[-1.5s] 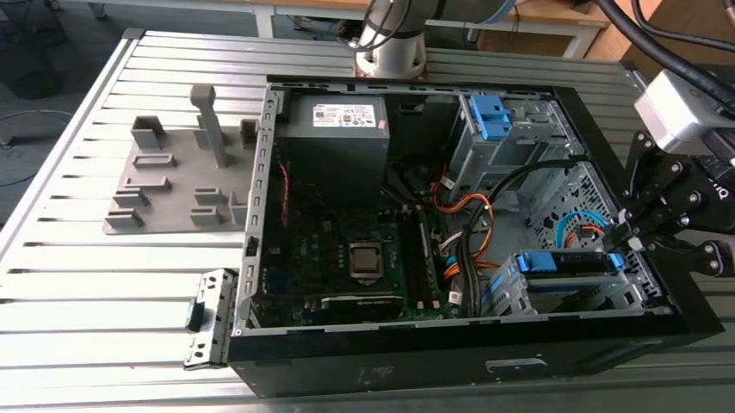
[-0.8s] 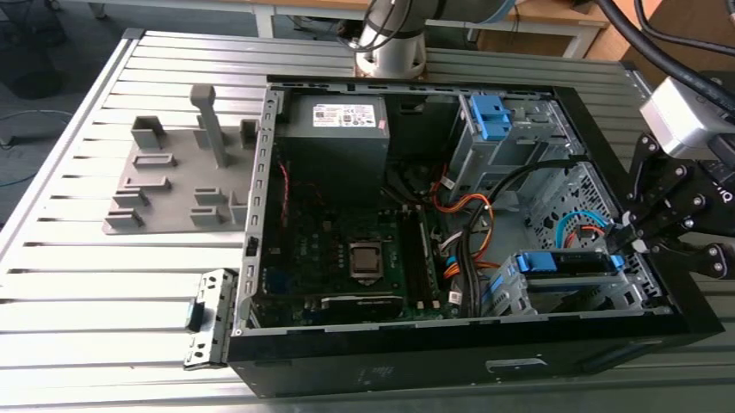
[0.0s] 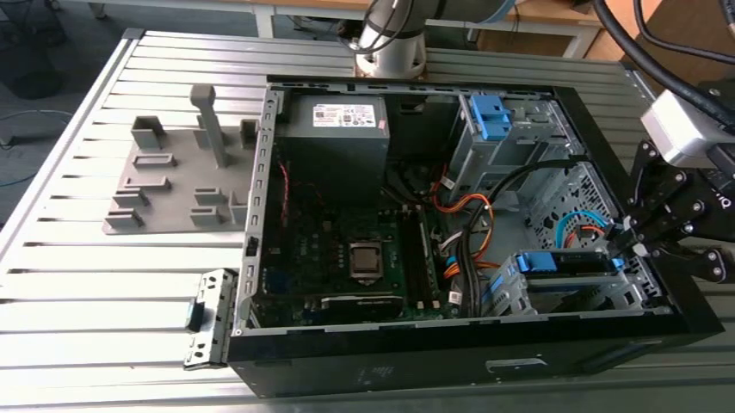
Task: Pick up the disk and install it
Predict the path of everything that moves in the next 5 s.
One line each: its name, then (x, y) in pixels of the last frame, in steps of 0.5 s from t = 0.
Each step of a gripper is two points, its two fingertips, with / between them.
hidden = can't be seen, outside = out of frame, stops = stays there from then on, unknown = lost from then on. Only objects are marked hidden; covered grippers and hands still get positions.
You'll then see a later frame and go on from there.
gripper: (620, 250)/(620, 251) (621, 253)/(621, 254) (624, 253)/(624, 253) (625, 253)/(625, 253) (625, 253)/(625, 253) (625, 252)/(626, 254) (622, 244)/(630, 262) (619, 235)/(634, 271) (618, 232)/(636, 274) (616, 231)/(634, 271) (614, 229)/(631, 268)

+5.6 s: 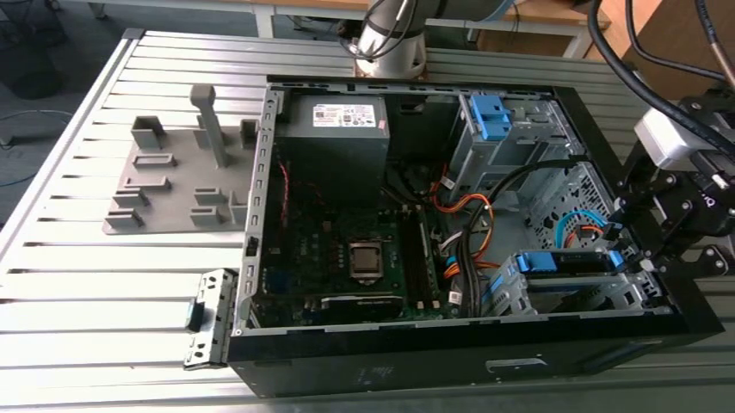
gripper: (612, 229)/(629, 267) (612, 229)/(629, 267) (612, 229)/(628, 266) (615, 241)/(622, 256) (617, 245)/(620, 251) (617, 245)/(620, 251) (615, 241)/(618, 247) (610, 234)/(613, 240) (601, 234)/(603, 240) (601, 239)/(604, 244) (601, 244)/(603, 250)

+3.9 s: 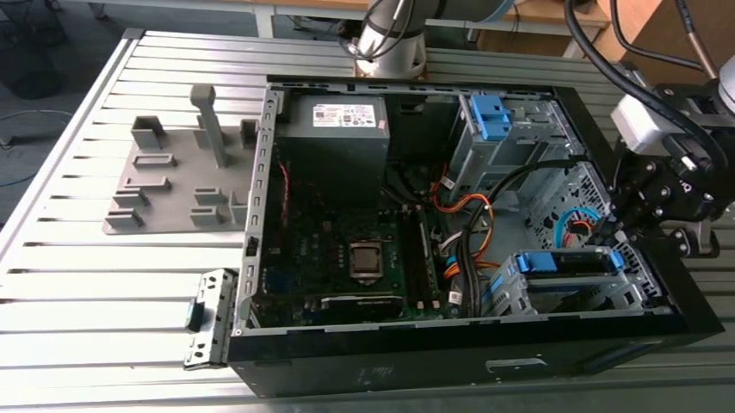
gripper: (602, 234)/(604, 240) (601, 238)/(603, 243) (601, 243)/(603, 249) (599, 247)/(601, 253) (597, 246)/(599, 252) (596, 246)/(598, 252) (594, 247)/(597, 253) (593, 248)/(596, 254) stops

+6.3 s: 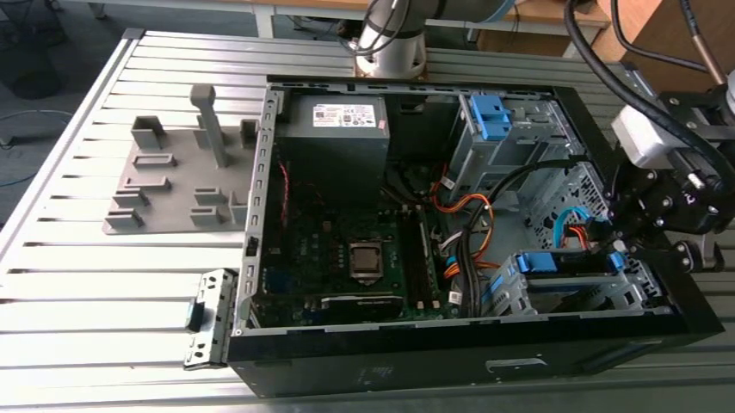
gripper: (598, 238)/(604, 251) (602, 244)/(602, 245) (606, 244)/(606, 245) (611, 241)/(612, 242) (617, 239)/(618, 239) (621, 235)/(622, 236) (622, 235)/(622, 236) (622, 235)/(622, 236) (619, 229)/(625, 242) (617, 223)/(628, 247) (625, 216)/(637, 240)

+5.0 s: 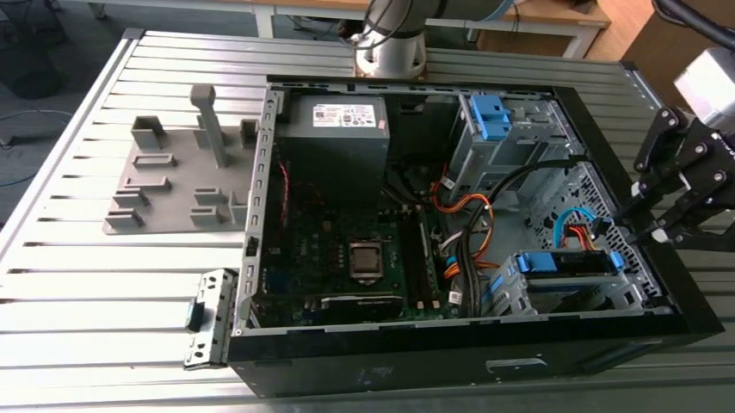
gripper: (625, 216)/(637, 240) (618, 215)/(630, 239) (606, 214)/(617, 238) (603, 214)/(613, 238) (601, 215)/(611, 240) (601, 215)/(611, 240) (605, 224)/(607, 230) (606, 227)/(606, 228) (606, 227)/(606, 228) (605, 227)/(606, 228) (602, 218)/(610, 237)

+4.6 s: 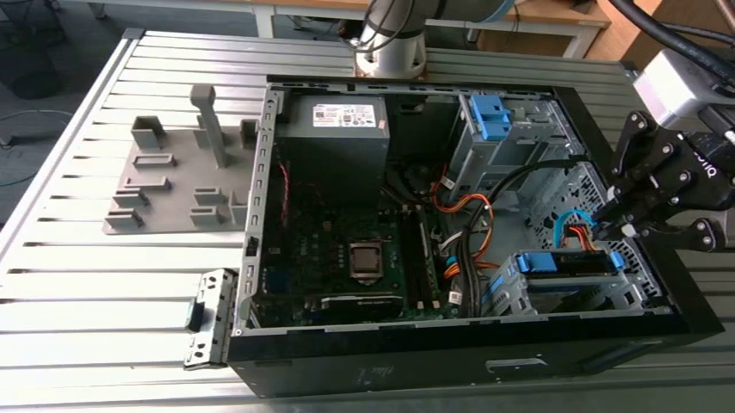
gripper: (604, 224)/(607, 231) (601, 215)/(611, 240) (600, 216)/(610, 241) (597, 218)/(608, 243) (597, 219)/(607, 243) (600, 228)/(603, 234) (600, 228)/(603, 234) (599, 229)/(602, 235) (595, 231)/(597, 237) (594, 238)/(596, 244) (589, 243)/(591, 249)

